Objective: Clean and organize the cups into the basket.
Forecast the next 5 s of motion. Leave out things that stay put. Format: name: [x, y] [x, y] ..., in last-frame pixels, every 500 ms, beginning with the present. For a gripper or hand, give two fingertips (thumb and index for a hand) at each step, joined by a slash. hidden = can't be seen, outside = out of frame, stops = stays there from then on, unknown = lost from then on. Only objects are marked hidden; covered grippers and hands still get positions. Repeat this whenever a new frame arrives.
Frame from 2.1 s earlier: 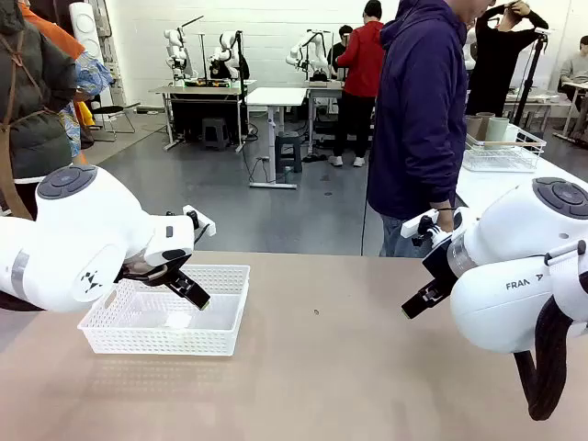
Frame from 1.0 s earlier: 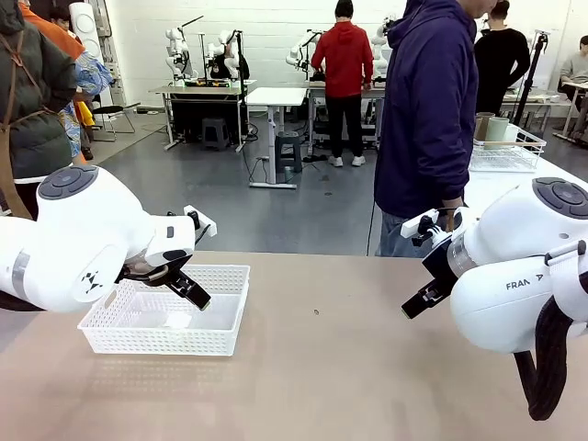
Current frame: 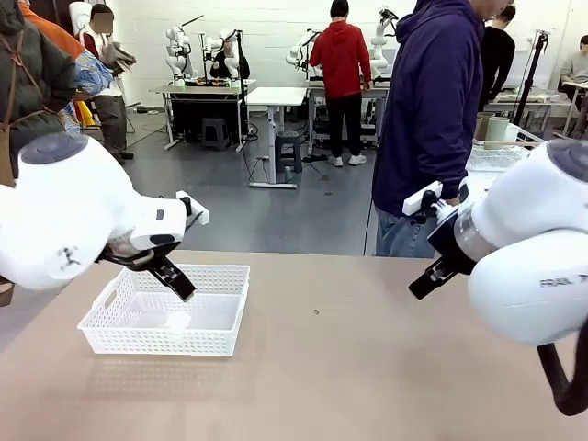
light green cup: [496, 133] [496, 133] hidden hidden hidden hidden hidden hidden [492, 121] [485, 100] [489, 125]
blue cloth: hidden hidden hidden [500, 133] [509, 132] [514, 121] [510, 131] [512, 125] [510, 117] [495, 142] [490, 157]
hand on the right: [458, 226]/[453, 237] [458, 211]/[452, 223] [499, 118]/[504, 123] [521, 127]/[529, 132] [519, 94]/[529, 98] [507, 88]/[517, 91] [514, 93]/[524, 96] [512, 89]/[521, 90] [507, 85]/[516, 87] [518, 94]/[530, 101] [517, 108]/[529, 119]
robot's left gripper: [186, 296]/[158, 271] [144, 269]/[113, 238] [149, 277]/[119, 249] [118, 231]/[100, 240] [56, 193]/[47, 233] [8, 190]/[0, 232] outside outside stops
robot's right gripper: [447, 267]/[415, 292] [489, 245]/[448, 279] [493, 246]/[451, 278] [520, 218]/[487, 212] outside outside outside outside outside outside outside

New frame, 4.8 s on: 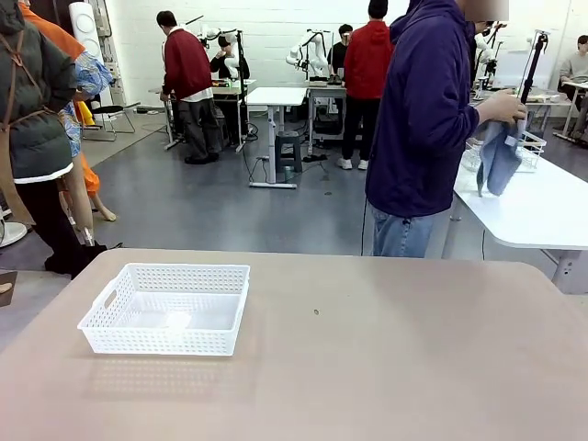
light green cup: [489, 112] [490, 145] [511, 272] [468, 305] stops
blue cloth: [499, 154] [478, 162] [496, 152] [496, 156] [494, 150] [474, 154] [459, 152] [462, 147] [466, 150] [476, 148] [487, 152]
hand on the right: [514, 97]/[526, 110] [523, 123]/[534, 131] [527, 237]/[505, 255] [497, 288]/[479, 287] [525, 213]/[523, 220] [500, 118]/[506, 125] [474, 113]/[481, 118] [477, 111]/[484, 115] [481, 114]/[490, 119] [489, 116]/[497, 124] [497, 118]/[504, 127]
hand on the left: outside [491, 113]/[502, 115] [502, 122]/[508, 135] [504, 126]/[510, 141] [500, 117]/[505, 130] [481, 106]/[490, 108] [464, 107]/[472, 110] [466, 105]/[476, 108] [472, 106]/[482, 111] [478, 107]/[488, 113] [479, 107]/[490, 114]
robot's left gripper: outside outside outside outside outside outside [24, 201]/[2, 235] [75, 233]/[37, 247] [81, 242]/[40, 253] [86, 243]/[45, 253] [100, 269]/[60, 272]
robot's right gripper: outside outside outside outside outside outside outside outside outside outside [565, 385]/outside

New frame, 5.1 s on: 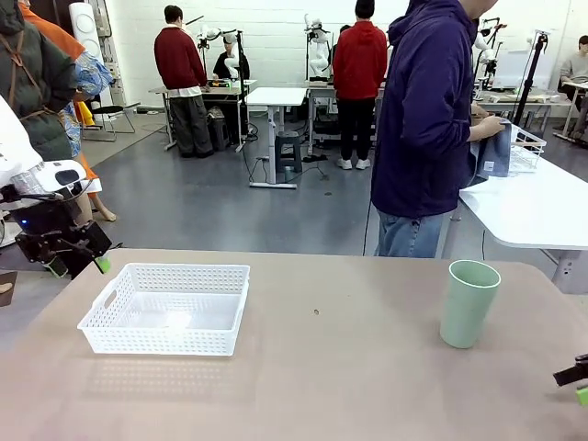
blue cloth: [490, 152] [487, 154] [492, 154] [498, 150] [504, 139] [511, 129] [508, 133] [505, 128] [507, 119] [501, 119] [498, 122]
hand on the right: [499, 118]/[505, 128] [499, 118]/[505, 127] [506, 116]/[513, 123] [508, 113]/[517, 120] [503, 109]/[514, 116] [498, 106]/[511, 112] [506, 109]/[518, 117] [501, 106]/[514, 114] [497, 99]/[511, 107] [497, 100]/[512, 109] [495, 102]/[509, 112]
hand on the left: [480, 107]/[490, 115] [473, 116]/[479, 122] [483, 101]/[490, 111] [488, 95]/[496, 104] [485, 101]/[494, 104] [481, 107]/[492, 104] [478, 107]/[487, 108] [478, 105]/[486, 103] [476, 104]/[485, 100] [475, 105]/[483, 101] outside
robot's left gripper: [101, 270]/[61, 273] [101, 269]/[60, 273] [101, 269]/[60, 273] [101, 270]/[60, 273] [100, 272]/[59, 275] [103, 290]/[60, 291] [106, 302]/[62, 301] [106, 304]/[62, 303] stops
robot's right gripper: [558, 382]/[581, 401] [540, 334]/[552, 354] [543, 331]/[553, 353] [540, 327]/[552, 353] [521, 308]/[532, 343] [492, 303]/[502, 334] [480, 299]/[491, 330] [476, 309]/[485, 339] [470, 315]/[476, 342] [471, 315]/[477, 342] [466, 312]/[472, 339]

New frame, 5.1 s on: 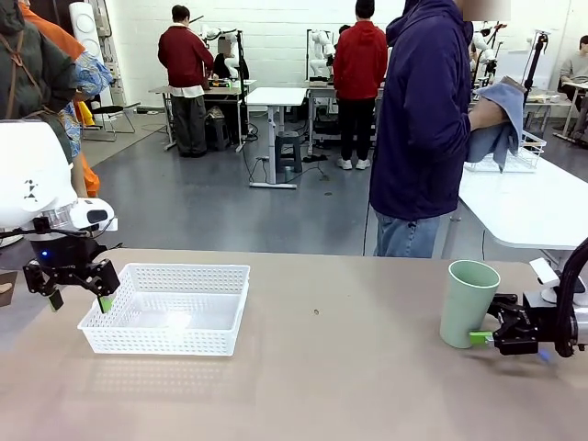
white plastic basket: [168, 310] [168, 310] [168, 310] [168, 310] [168, 310] [168, 308] [172, 308] [194, 312] [238, 314] [289, 310] [300, 310]
light green cup: [469, 303] [466, 302] [463, 301] [462, 301] [462, 301] [463, 303] [468, 298] [481, 262] [488, 223] [486, 232] [441, 247]
brown cup: [502, 99] [503, 100] [504, 100] [503, 106] [501, 107] [502, 109] [502, 113] [501, 116] [499, 120] [497, 127] hidden
blue cloth: [498, 123] [500, 125] [503, 125] [500, 128] [499, 129] [500, 129] [502, 131] [501, 134] [501, 137] [501, 142] hidden
hand on the right: [494, 102]/[508, 113] [496, 103]/[510, 114] [500, 104]/[514, 115] [498, 106]/[512, 118] [496, 107]/[510, 119] [498, 108]/[512, 121] [499, 110]/[513, 124] [497, 113]/[510, 127] [496, 116]/[508, 129] [495, 120]/[507, 133] outside
robot's left gripper: [102, 309]/[57, 307] [99, 321]/[55, 318] [99, 322]/[54, 319] [105, 324]/[66, 325] [104, 329]/[79, 330] [96, 332]/[89, 332] [94, 331]/[93, 331] [113, 332]/[112, 332] [168, 334]/[166, 334] [224, 331]/[222, 330] [230, 330]/[229, 330]
robot's right gripper: [464, 311]/[470, 338] [450, 304]/[454, 329] [439, 313]/[440, 321] [440, 310]/[443, 325] [440, 309]/[443, 326] [439, 315]/[440, 321] [441, 311]/[446, 333] [457, 272]/[459, 295] [463, 236]/[461, 256] [461, 244]/[460, 265] [460, 244]/[460, 265]

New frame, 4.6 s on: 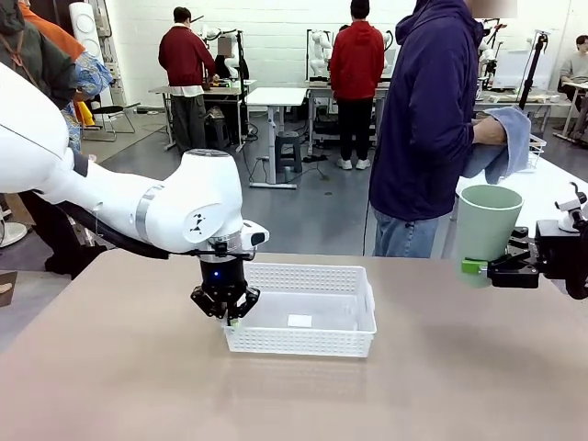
light green cup: [485, 234] [430, 250] [376, 266] [330, 278] [324, 277] [324, 281] [325, 300] [322, 305] [320, 308] [320, 313] [319, 313]
blue cloth: [501, 143] hidden hidden hidden hidden hidden [489, 109] [488, 109] [488, 109] [492, 109] [496, 108]
hand on the right: [494, 120]/[506, 134] outside outside outside outside outside [490, 105]/[498, 113] [492, 105]/[500, 112] [491, 106]/[500, 111] [490, 108]/[499, 114] outside
robot's right gripper: [461, 244]/[460, 264] [454, 245]/[454, 267] [357, 249]/[360, 276] [341, 287]/[347, 313] [335, 283]/[340, 308] [335, 287]/[341, 312] [336, 306]/[344, 332] [334, 305]/[339, 331] [330, 306]/[334, 334] [329, 303]/[332, 333] [335, 284]/[337, 313]

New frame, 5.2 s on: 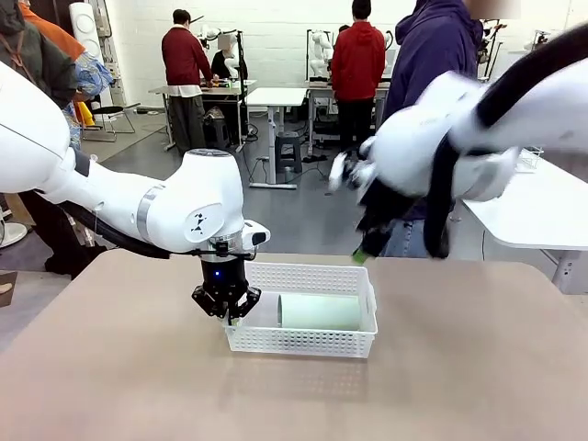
brown cup: hidden [492, 119] [488, 127] [487, 214] [485, 288] [480, 310] stops
blue cloth: hidden [490, 142] [499, 141] [501, 147] [502, 151] [496, 150] [489, 143] [477, 143] [466, 142] [475, 139] [492, 144]
hand on the right: outside [499, 97]/[514, 110] [508, 101]/[521, 108] [506, 187]/[503, 197] [506, 259]/[488, 266] [512, 272]/[488, 257] [522, 180]/[518, 192] [500, 139]/[503, 148] [478, 99]/[488, 105] [492, 100]/[502, 107] [512, 104]/[522, 110]
hand on the left: outside outside outside outside [507, 123]/[492, 142] [503, 116]/[488, 137] [498, 112]/[481, 133] outside outside [469, 99]/[477, 103] [492, 100]/[500, 103]
robot's right gripper: [355, 242]/[352, 270] [469, 193]/[465, 217] [550, 247]/[559, 275] [566, 255]/[577, 283] [563, 255]/[573, 283] [563, 255]/[574, 283] [560, 261]/[572, 291] [542, 301]/[556, 333] [520, 318]/[534, 349] [499, 316]/[509, 343] [475, 315]/[486, 342]

